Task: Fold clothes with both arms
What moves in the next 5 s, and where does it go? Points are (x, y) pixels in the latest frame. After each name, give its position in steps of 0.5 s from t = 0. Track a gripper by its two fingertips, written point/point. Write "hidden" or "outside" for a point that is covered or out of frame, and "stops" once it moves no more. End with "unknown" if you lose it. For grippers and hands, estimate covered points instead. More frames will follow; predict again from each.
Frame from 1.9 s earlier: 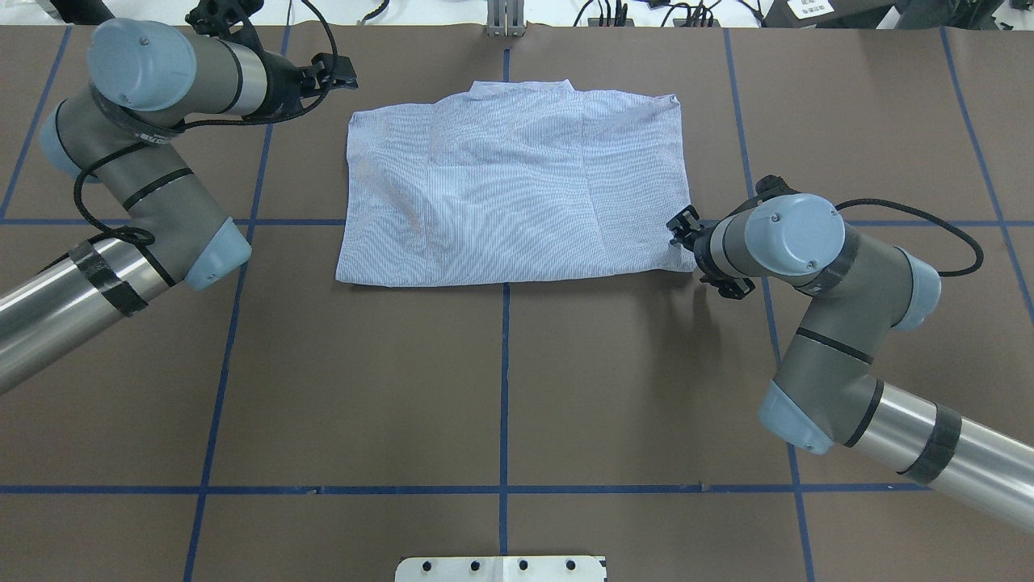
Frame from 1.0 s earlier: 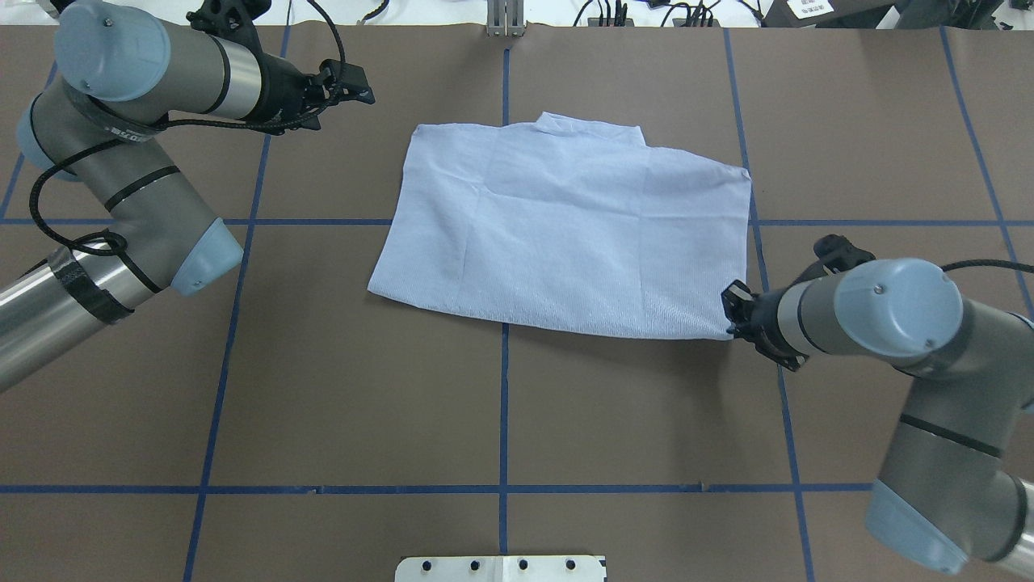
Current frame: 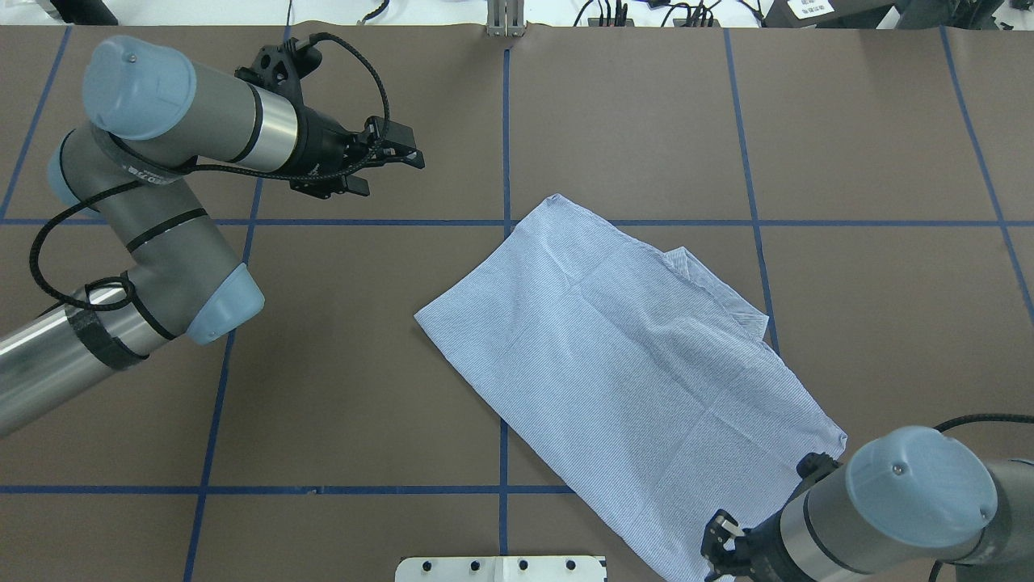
light blue striped shirt: (633, 382) (633, 382) (633, 382) (633, 382) (633, 382) (633, 382) (633, 382) (625, 379) (578, 347) (533, 308) (516, 284)
robot's left gripper: (371, 190)/(421, 165) (387, 273)/(438, 245) (391, 304)/(439, 281) (400, 310)/(444, 290) (403, 313)/(444, 297) (412, 318)/(446, 306) (419, 318)/(439, 311) (419, 295)/(420, 295) (398, 224)/(399, 224) (401, 109)/(401, 109) (402, 71)/(410, 69)
robot's right gripper: (714, 577)/outside (704, 378)/(751, 435) (725, 240)/(771, 289) (740, 221)/(786, 269) (743, 220)/(788, 267) (747, 216)/(792, 262) (751, 211)/(796, 258) (752, 208)/(797, 255) (752, 207)/(797, 254) (753, 206)/(798, 254) (735, 196)/(779, 244)

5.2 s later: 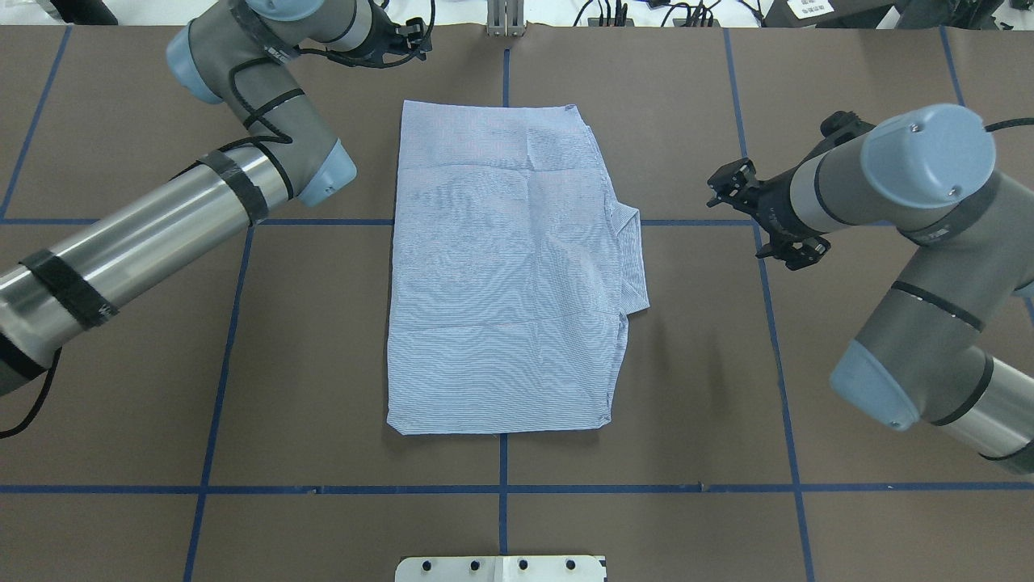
light blue striped shirt: (507, 272) (507, 272) (507, 272) (507, 272) (507, 272) (507, 272) (507, 272) (510, 279) (513, 287) (516, 296) (520, 304)
robot's left gripper: (387, 64)/(419, 58) (332, 95)/(388, 81) (301, 115)/(357, 101) (300, 113)/(355, 100) (297, 112)/(352, 100) (295, 112)/(351, 99) (295, 112)/(351, 99) (293, 111)/(349, 98) (296, 129)/(352, 116) (334, 276)/(386, 252) (375, 415)/(421, 380)
robot's right gripper: (712, 206)/(757, 252) (639, 262)/(683, 309) (614, 307)/(651, 360) (599, 348)/(634, 401) (597, 357)/(630, 405) (589, 360)/(620, 403) (586, 368)/(611, 401) (596, 391)/(597, 392) (598, 397)/(599, 397) (599, 417)/(600, 418) (600, 428)/(601, 429)

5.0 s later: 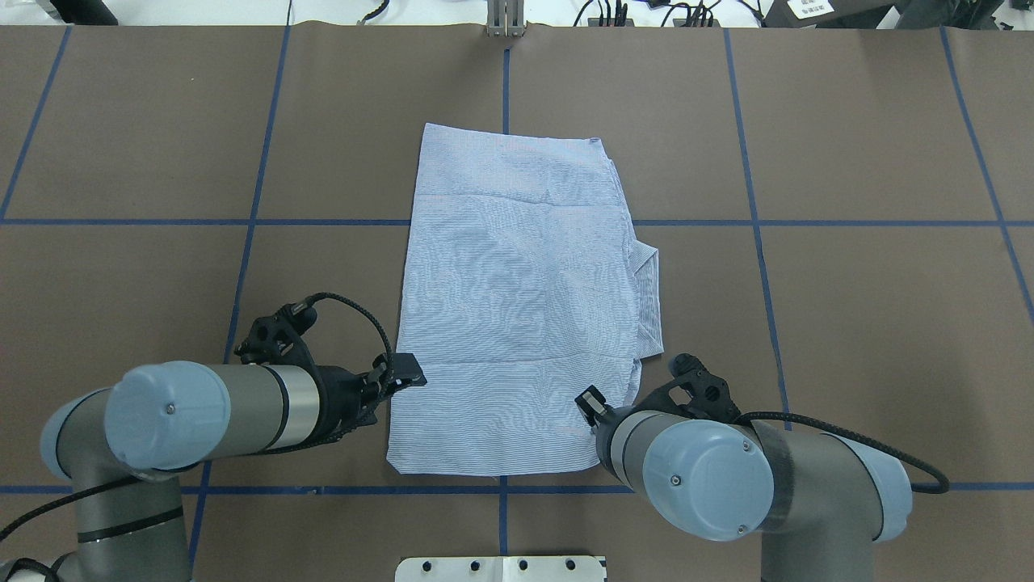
light blue striped shirt: (520, 304) (521, 306) (522, 307) (522, 307) (524, 318) (527, 327) (526, 285) (526, 253) (527, 236) (529, 222) (535, 217)
robot's left gripper: (374, 410)/(420, 376) (374, 450)/(414, 417) (381, 452)/(407, 431) (385, 460)/(409, 441) (404, 457)/(405, 456) (417, 463)/(418, 463) (409, 334)/(410, 334) (405, 219)/(405, 218) (412, 187)/(412, 186) (417, 166)/(417, 166) (412, 144)/(435, 125)
robot's right gripper: (600, 428)/(601, 429) (599, 433)/(599, 434) (599, 434)/(600, 435) (598, 435)/(599, 435) (598, 435)/(599, 435) (621, 431)/(621, 432) (628, 321)/(629, 322) (610, 208)/(610, 208) (600, 164)/(600, 165) (598, 154)/(599, 154) (593, 124)/(604, 133)

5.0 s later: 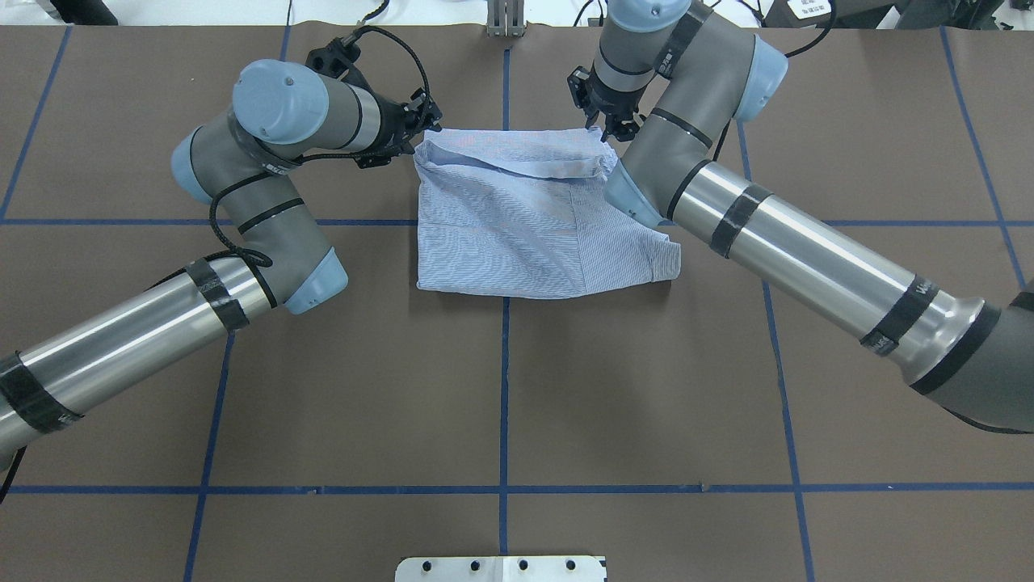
light blue striped shirt: (535, 217) (535, 217) (535, 217) (535, 217) (535, 217) (535, 217) (537, 215) (545, 205) (565, 184) (577, 173) (585, 165)
robot's left gripper: (413, 147)/(436, 128) (401, 114)/(430, 90) (384, 115)/(408, 96) (354, 121)/(377, 100) (348, 121)/(372, 101) (345, 121)/(369, 101) (345, 119)/(368, 99) (344, 122)/(368, 101) (344, 126)/(369, 106) (362, 136)/(388, 115) (399, 166)/(425, 145)
robot's right gripper: (594, 128)/(603, 135) (585, 80)/(626, 112) (583, 115)/(615, 145) (591, 138)/(592, 140) (560, 150)/(581, 171) (555, 152)/(594, 190) (581, 164)/(597, 179) (597, 150)/(598, 150) (617, 116)/(618, 117) (656, 96)/(659, 98) (701, 64)/(719, 73)

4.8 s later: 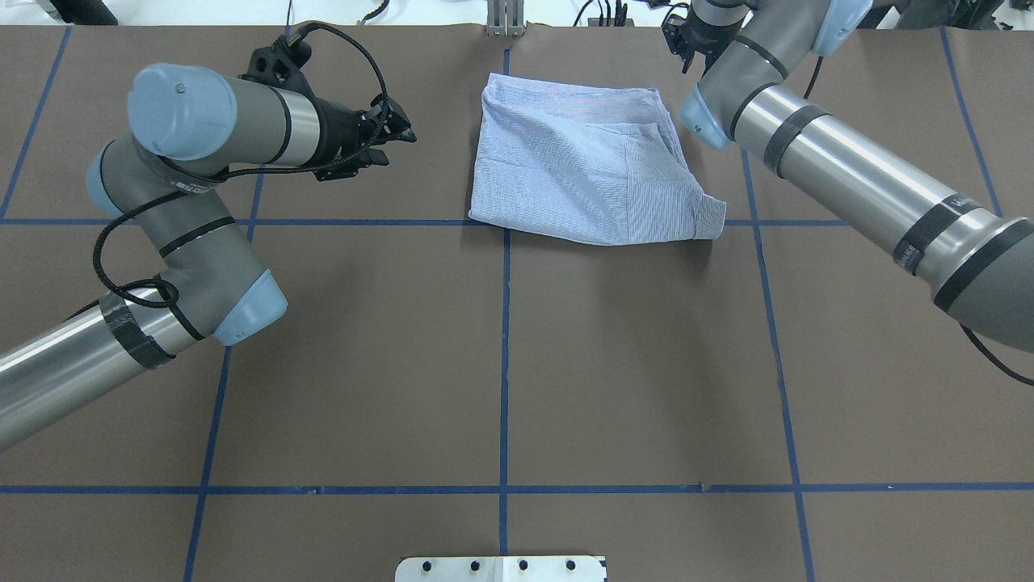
robot's left gripper: (386, 156)/(412, 135) (416, 175)/(442, 154) (347, 186)/(378, 178) (177, 144)/(218, 157) outside/(13, 142) outside outside outside outside outside outside
robot's right gripper: (686, 70)/(703, 79) (730, 62)/(748, 72) (810, 75)/(842, 86) (931, 100)/(983, 110) outside outside outside outside outside outside outside

